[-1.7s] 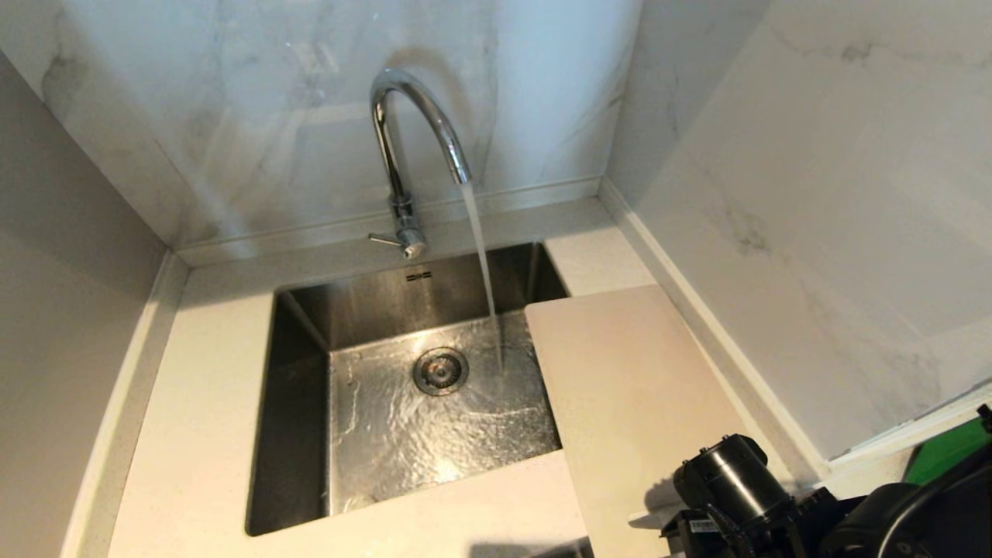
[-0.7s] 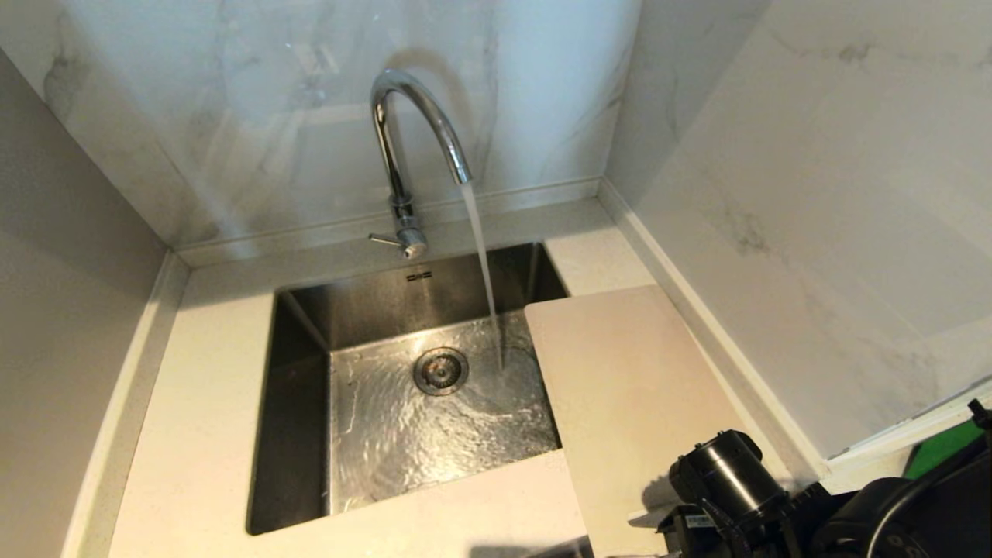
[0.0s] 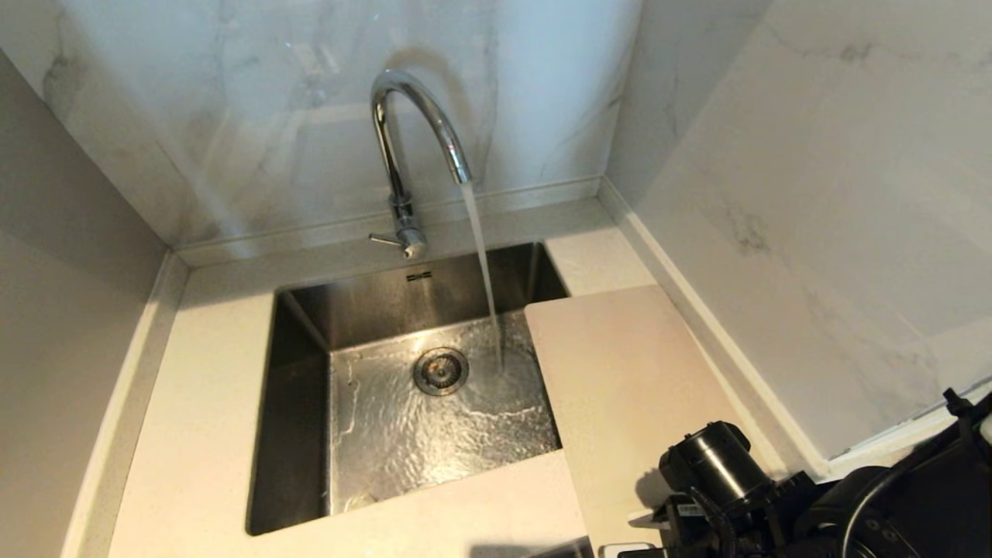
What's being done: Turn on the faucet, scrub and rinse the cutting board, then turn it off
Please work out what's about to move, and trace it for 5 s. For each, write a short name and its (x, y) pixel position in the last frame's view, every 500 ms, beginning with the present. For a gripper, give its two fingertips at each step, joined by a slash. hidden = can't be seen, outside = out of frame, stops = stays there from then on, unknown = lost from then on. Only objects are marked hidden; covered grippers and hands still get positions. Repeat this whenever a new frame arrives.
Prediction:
robot's right gripper: outside/(664, 525) outside/(663, 529) outside/(664, 536) outside/(664, 548) outside/(650, 542) outside/(659, 548) outside/(651, 536) outside/(644, 529) outside/(642, 529) outside/(627, 525) outside/(623, 529)

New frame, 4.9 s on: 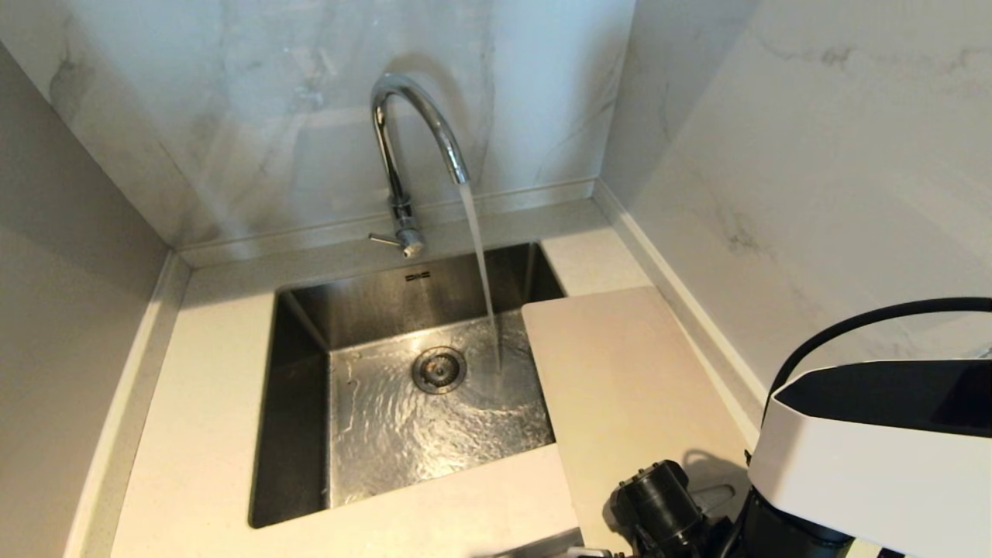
beige cutting board: (642, 437) (636, 438) (623, 443) (623, 443) (623, 443) (622, 440) (601, 440) (611, 445) (632, 456) (635, 452) (643, 448)
robot's right gripper: outside/(623, 528) outside/(621, 537) outside/(620, 555) outside/(621, 556) outside outside/(618, 556) outside outside outside outside/(624, 556) outside/(630, 536)

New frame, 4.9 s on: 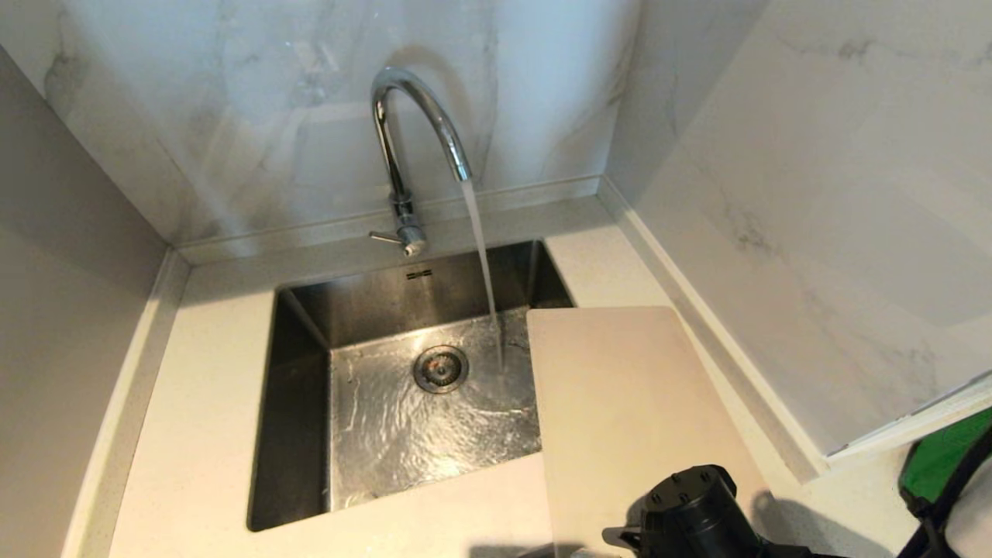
beige cutting board: (640, 450) (652, 444) (670, 457) (701, 461) (729, 461) (733, 440) (704, 428) (680, 433) (657, 432) (635, 418) (615, 402)
robot's right gripper: outside/(630, 544) (637, 545)/(636, 524) (666, 551)/(665, 531) (719, 542)/(717, 525) (771, 536)/(766, 520) (786, 509)/(781, 495) (770, 500)/(765, 486) (741, 491)/(736, 478) (726, 480)/(720, 467) (707, 461)/(701, 449) (693, 441)/(687, 430)

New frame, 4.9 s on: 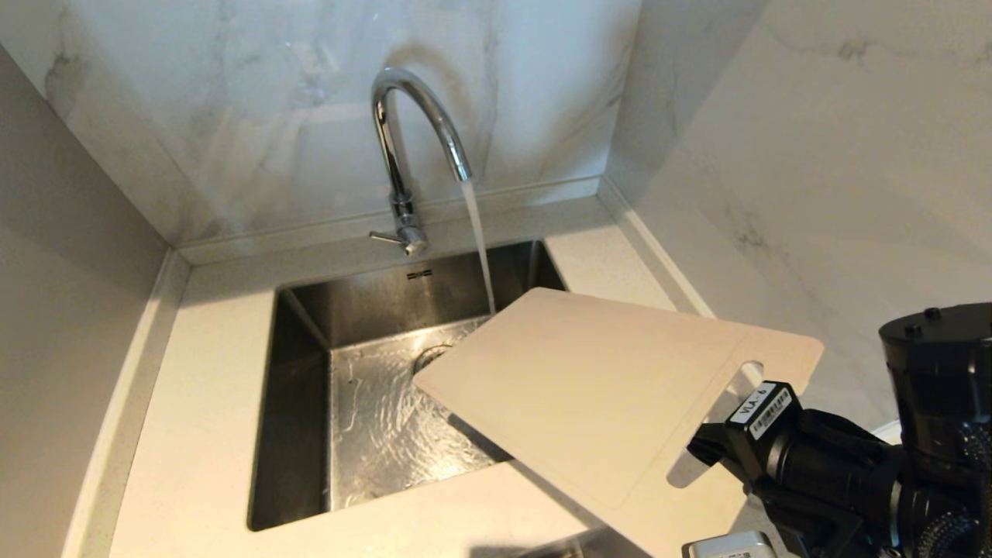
beige cutting board: (618, 403) (607, 401) (560, 395) (535, 420) (533, 435) (533, 448) (545, 409) (539, 359) (524, 335) (519, 312) (515, 306)
robot's right gripper: (694, 445)/(688, 434) (689, 428)/(682, 418) (643, 413)/(637, 404) (620, 425)/(613, 417) (618, 444)/(610, 437) (623, 452)/(614, 448) (639, 407)/(630, 403) (621, 350)/(613, 346) (606, 333)/(598, 329) (599, 309)/(592, 305) (592, 302)/(585, 299)

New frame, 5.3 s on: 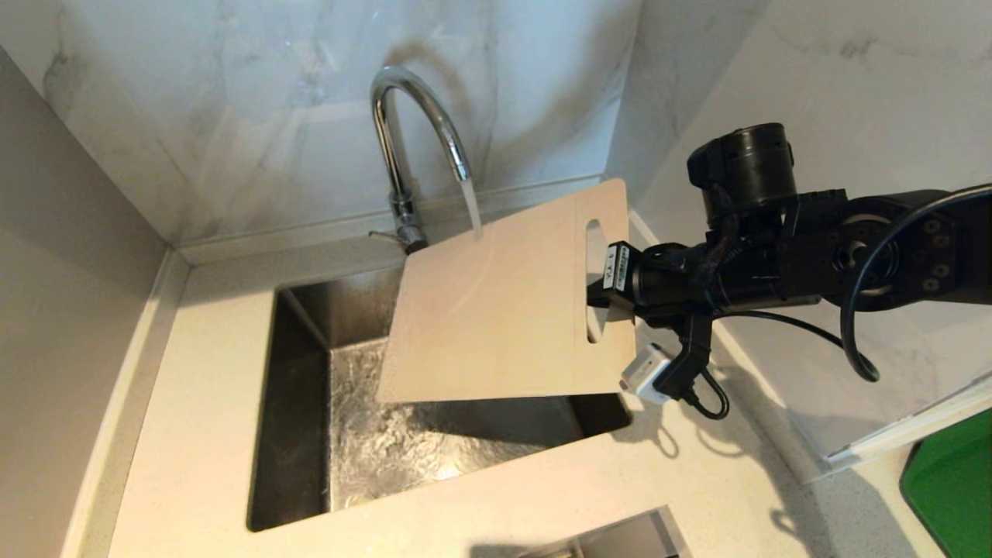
beige cutting board: (513, 304) (509, 303) (502, 307) (488, 299) (469, 313) (462, 310) (462, 330) (462, 351) (460, 370) (456, 390) (444, 411)
robot's right gripper: (590, 302)/(583, 298) (586, 299)/(580, 295) (580, 302)/(573, 299) (565, 294)/(558, 291) (546, 304)/(539, 301) (537, 300)/(531, 297) (531, 309)/(524, 306) (543, 340)/(537, 337) (564, 349)/(557, 345) (552, 373)/(545, 370) (540, 390)/(533, 387)

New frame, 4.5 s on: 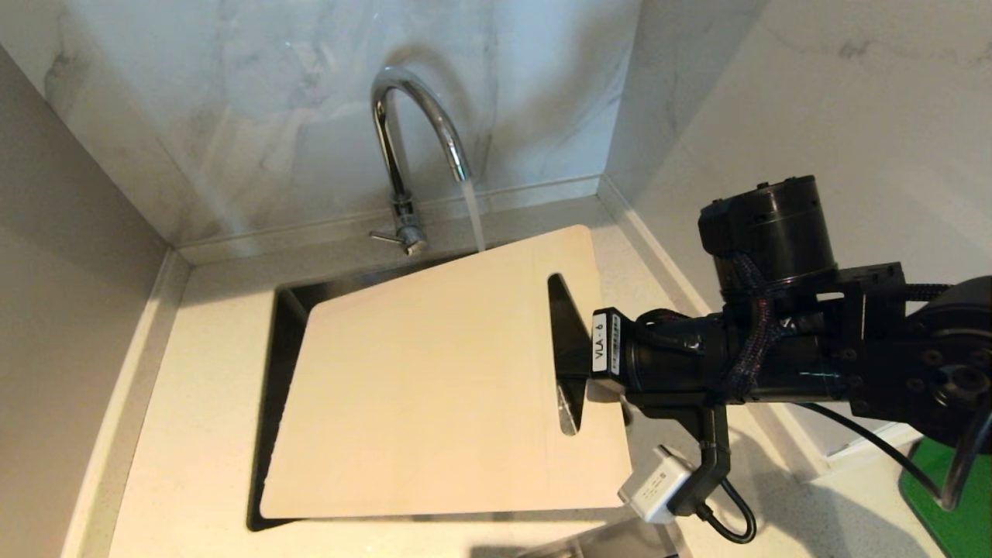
beige cutting board: (457, 389) (445, 410) (433, 430) (421, 450) (409, 459) (396, 468) (388, 466) (383, 455) stops
yellow and green sponge: hidden hidden hidden hidden hidden (2, 377) (55, 342) (156, 333) (245, 354) (355, 312) (406, 312)
robot's left gripper: outside outside outside outside outside outside (60, 318)/(62, 318) (163, 322)/(165, 322) (258, 353)/(260, 353) (364, 307)/(366, 306) (411, 309)/(413, 308)
robot's right gripper: (554, 371)/(547, 368) (540, 390)/(533, 386) (534, 392)/(527, 389) (530, 410)/(523, 406) (524, 425)/(517, 422) (501, 438)/(493, 435) (485, 433)/(476, 431) (488, 427)/(480, 425) (479, 417)/(471, 414) stops

